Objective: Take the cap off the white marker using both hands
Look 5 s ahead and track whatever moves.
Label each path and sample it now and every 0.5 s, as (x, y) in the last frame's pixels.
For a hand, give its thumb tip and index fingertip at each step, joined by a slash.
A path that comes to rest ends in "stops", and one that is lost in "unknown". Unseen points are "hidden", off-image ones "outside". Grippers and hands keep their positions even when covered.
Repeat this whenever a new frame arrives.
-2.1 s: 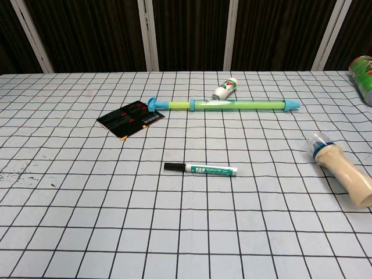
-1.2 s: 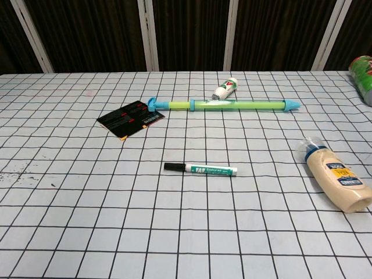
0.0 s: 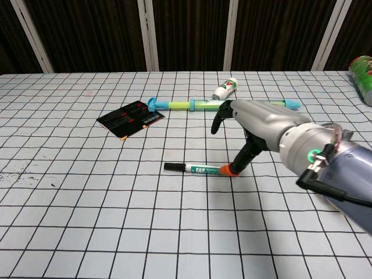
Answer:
white marker with green label: (208, 170) (208, 170) (208, 171) (212, 172) (211, 172) (206, 169) (202, 146) (191, 105) (143, 91) (123, 87) (126, 85)
black marker cap: (174, 167) (174, 167) (174, 170) (178, 170) (177, 172) (172, 170) (163, 147) (141, 106) (86, 93) (64, 89) (68, 87)
left robot hand: outside outside outside outside outside outside outside outside (4, 96)/(19, 42) (14, 101)/(29, 49) (36, 108)/(51, 62)
right robot hand: (221, 170)/(213, 132) (217, 180)/(214, 156) (214, 178)/(214, 166) (219, 177)/(220, 166) (217, 178)/(218, 166) (214, 174)/(215, 163) (211, 151)/(212, 139) (198, 111)/(201, 97) (150, 97)/(155, 82) (130, 93)/(137, 78) (132, 90)/(140, 76)

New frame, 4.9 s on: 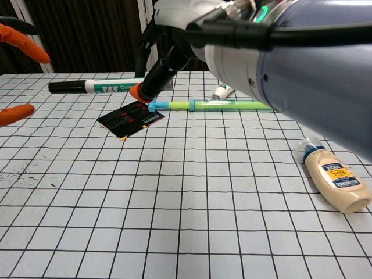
white marker with green label: (126, 85) (128, 84) (131, 83) (132, 84) (133, 87) (133, 87) (134, 85) (169, 111) (182, 143) (184, 175) (186, 186)
black marker cap: (67, 87) (69, 86) (71, 84) (72, 85) (74, 87) (73, 88) (70, 90) (21, 109) (5, 127) (73, 145) (116, 153)
left robot hand: (31, 108)/(47, 60) (68, 104)/(77, 69) (76, 96)/(78, 74) (77, 96)/(77, 75) (80, 97)/(81, 74) (83, 98)/(83, 78) (79, 99)/(76, 80) (23, 119)/(22, 102) (4, 135)/(6, 117) (7, 137)/(7, 88) outside
right robot hand: (132, 91)/(139, 76) (135, 89)/(142, 74) (138, 88)/(145, 73) (139, 90)/(146, 75) (139, 92)/(146, 78) (139, 92)/(146, 78) (146, 90)/(153, 76) (179, 115)/(184, 102) (193, 148)/(196, 136) (193, 169)/(195, 132) (283, 123)/(278, 62)

